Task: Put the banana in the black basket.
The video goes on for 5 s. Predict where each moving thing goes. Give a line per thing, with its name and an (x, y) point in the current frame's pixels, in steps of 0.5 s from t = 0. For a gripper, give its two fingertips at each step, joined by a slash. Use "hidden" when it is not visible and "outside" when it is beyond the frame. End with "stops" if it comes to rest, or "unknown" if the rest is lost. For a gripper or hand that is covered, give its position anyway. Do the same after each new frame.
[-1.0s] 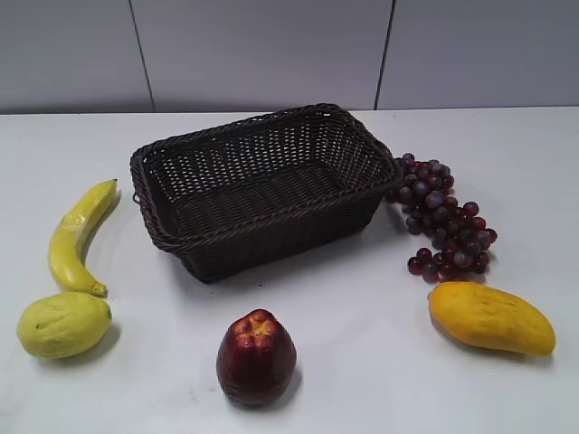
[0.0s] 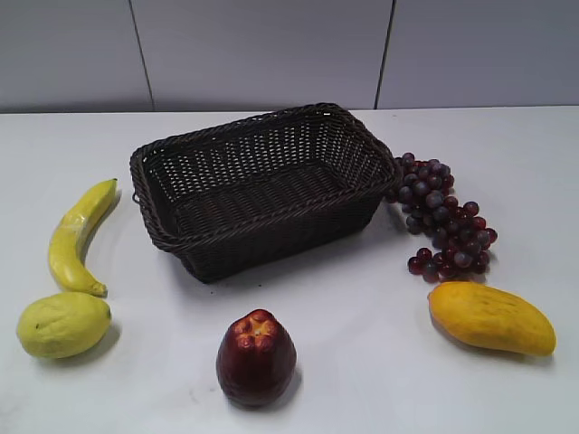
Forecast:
yellow banana: (76, 238) (76, 238) (76, 238) (76, 238) (76, 238) (76, 238) (75, 236) (65, 179) (105, 81) (211, 107) (247, 178)
robot's left gripper: outside outside outside outside/(12, 181) (24, 209)/(75, 216) (44, 233)/(90, 240) (58, 236)/(81, 240) (50, 190)/(73, 194) (79, 42)/(104, 49) (218, 95)/(237, 111) (226, 135)/(260, 168)

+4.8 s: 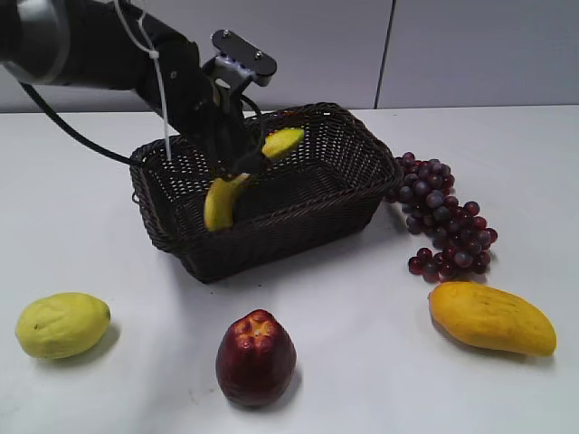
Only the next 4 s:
yellow banana: (244, 174) (250, 184) (253, 191) stops
robot's left gripper: (232, 141)/(256, 165) (186, 106)/(228, 138) outside/(7, 123) outside outside stops

